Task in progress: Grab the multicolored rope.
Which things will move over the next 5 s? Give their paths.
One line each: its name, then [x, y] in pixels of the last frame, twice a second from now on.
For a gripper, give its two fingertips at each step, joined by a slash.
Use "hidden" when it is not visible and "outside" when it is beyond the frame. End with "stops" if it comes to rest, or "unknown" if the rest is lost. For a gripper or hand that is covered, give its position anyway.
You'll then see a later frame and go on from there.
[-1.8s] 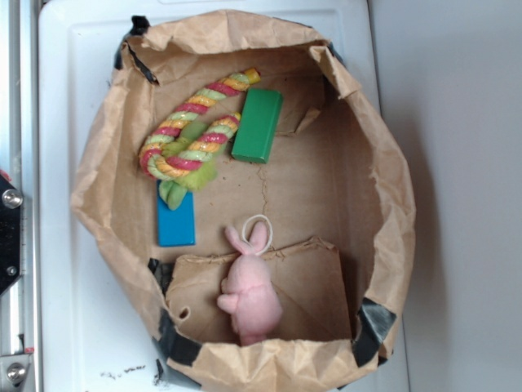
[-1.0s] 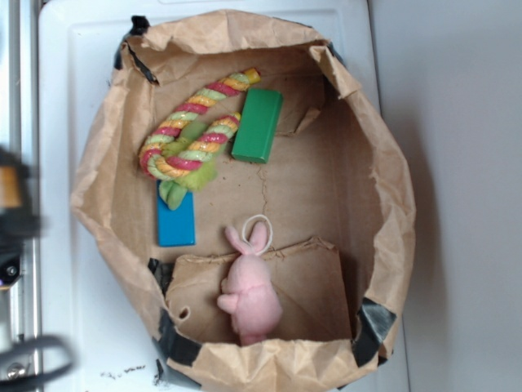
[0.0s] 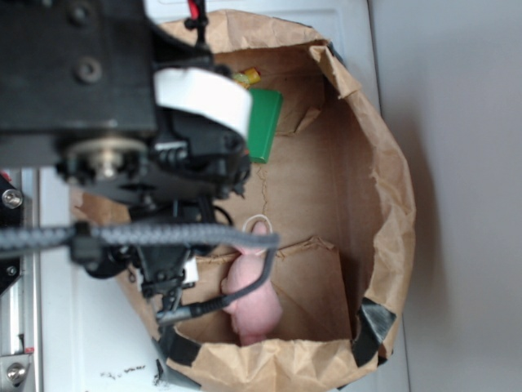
gripper: [178, 249]/[181, 135] [198, 244]/[174, 140] [212, 240]/[171, 142] [214, 238]/[174, 140] [224, 232]/[185, 137] [243, 212]/[210, 121] [253, 186]/[225, 101] [269, 170]/[248, 91] [272, 171]/[250, 91] [270, 176]/[247, 92] [262, 174]/[236, 90]

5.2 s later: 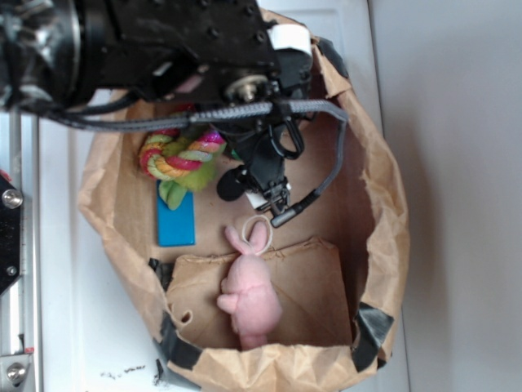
multicolored rope: [196, 127] [196, 127] [196, 127] [196, 127] [196, 127] [195, 127] [195, 127] [192, 128] [191, 128] [192, 130] [190, 136]
green plush toy: [187, 163] [187, 163] [187, 163] [187, 163] [187, 163] [186, 163] [185, 162] [177, 161] [170, 162] [177, 170] [188, 183]
gripper: [258, 173]/[231, 88] [256, 169]/[232, 86] [257, 170]/[232, 86] [246, 169]/[223, 85] [226, 168]/[208, 83] [220, 165]/[202, 83] [223, 160]/[204, 82] [213, 153]/[200, 97] [210, 139]/[203, 112] [213, 140]/[206, 113] [210, 146]/[202, 117]

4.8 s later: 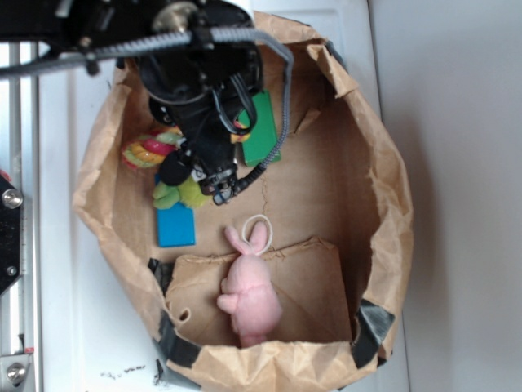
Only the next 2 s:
multicolored rope: [189, 132] [191, 142] [194, 172] [215, 198] [230, 198]
green plush toy: [188, 181] [189, 185] [201, 212] [217, 226] hidden
gripper: [210, 142]/[201, 114] [211, 152]/[202, 122] [216, 182]/[206, 149] [240, 207]/[229, 171] [263, 211]/[251, 171]

